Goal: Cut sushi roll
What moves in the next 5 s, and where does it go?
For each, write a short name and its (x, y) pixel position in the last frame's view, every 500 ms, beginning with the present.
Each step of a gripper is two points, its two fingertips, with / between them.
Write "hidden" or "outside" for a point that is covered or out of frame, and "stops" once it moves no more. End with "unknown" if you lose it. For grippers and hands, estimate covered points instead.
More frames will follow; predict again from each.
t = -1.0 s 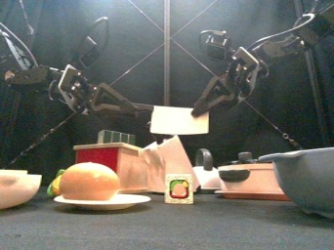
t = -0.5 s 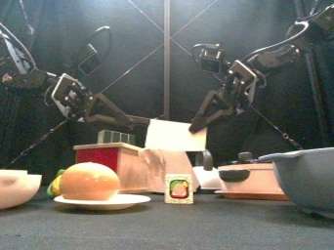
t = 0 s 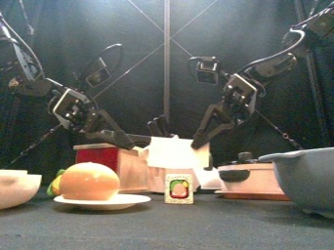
toy cleaver with black handle: (173, 151) (170, 158) (169, 157) (169, 156) (169, 155) (169, 155) (169, 158) (167, 162) (167, 167) (166, 174) (168, 178)
robot's left gripper: (132, 145)/(131, 144) (129, 150)/(128, 150) (130, 146)/(128, 145) (129, 145)/(128, 143) (130, 145)/(128, 144) (130, 145)/(128, 144) (130, 147)/(128, 146) (129, 151)/(127, 150) (126, 160)/(124, 160) (126, 169)/(124, 169) (127, 169)/(125, 169)
robot's right gripper: (195, 140)/(195, 142) (192, 146)/(192, 148) (192, 146)/(192, 148) (192, 146)/(192, 148) (192, 145)/(192, 146) (192, 145)/(192, 147) (193, 149)/(193, 150) (193, 155)/(193, 156) (192, 158)/(192, 160) (194, 171)/(194, 172) (190, 169)/(191, 170)

